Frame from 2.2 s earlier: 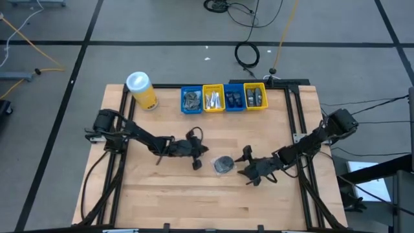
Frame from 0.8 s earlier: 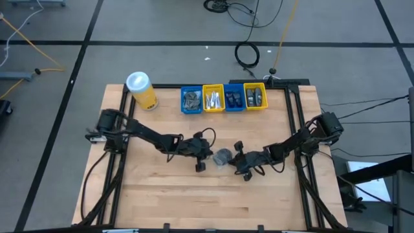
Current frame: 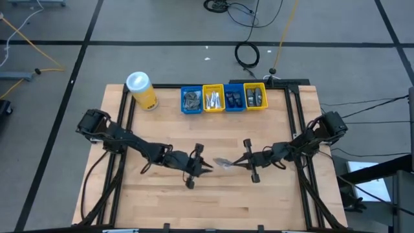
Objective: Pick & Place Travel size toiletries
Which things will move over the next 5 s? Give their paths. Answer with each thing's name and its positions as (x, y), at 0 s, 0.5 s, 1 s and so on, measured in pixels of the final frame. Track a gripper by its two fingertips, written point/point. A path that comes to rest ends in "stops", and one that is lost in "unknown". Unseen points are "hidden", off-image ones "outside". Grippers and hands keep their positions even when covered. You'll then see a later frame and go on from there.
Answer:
gray disc in clear wrapper: (223, 162) (218, 156) (212, 149) (206, 142) (197, 111) (194, 99) stops
robot's left gripper: (213, 167)/(212, 169) (218, 153)/(216, 167) (220, 159)/(219, 166) (206, 142)/(207, 144) (190, 103)/(190, 104) (191, 101)/(192, 102) (190, 100)/(191, 102) (186, 93)/(191, 98) (188, 93)/(188, 93) (191, 97)/(191, 97) (193, 93)/(193, 93)
robot's right gripper: (232, 164)/(232, 164) (232, 166)/(232, 166) (231, 166)/(231, 166) (229, 161)/(229, 156) stops

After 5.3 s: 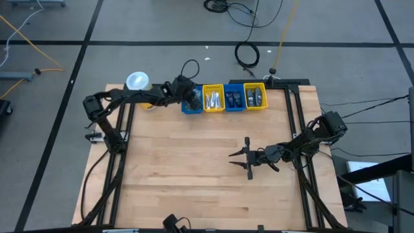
robot's left gripper: (195, 93)/(195, 93) (196, 98)/(196, 99) (200, 102)/(200, 102) (213, 139)/(213, 139) (207, 146)/(207, 146) (207, 145)/(207, 146) (207, 145)/(207, 146) (200, 140)/(200, 141) (171, 128)/(171, 128) (164, 135)/(164, 135) (163, 133)/(163, 134)
robot's right gripper: (229, 161)/(229, 156) (229, 161)/(229, 156) (229, 160)/(229, 155) (241, 145)/(241, 141) (252, 132)/(252, 131) (261, 132)/(261, 131) (260, 135)/(260, 135) stops

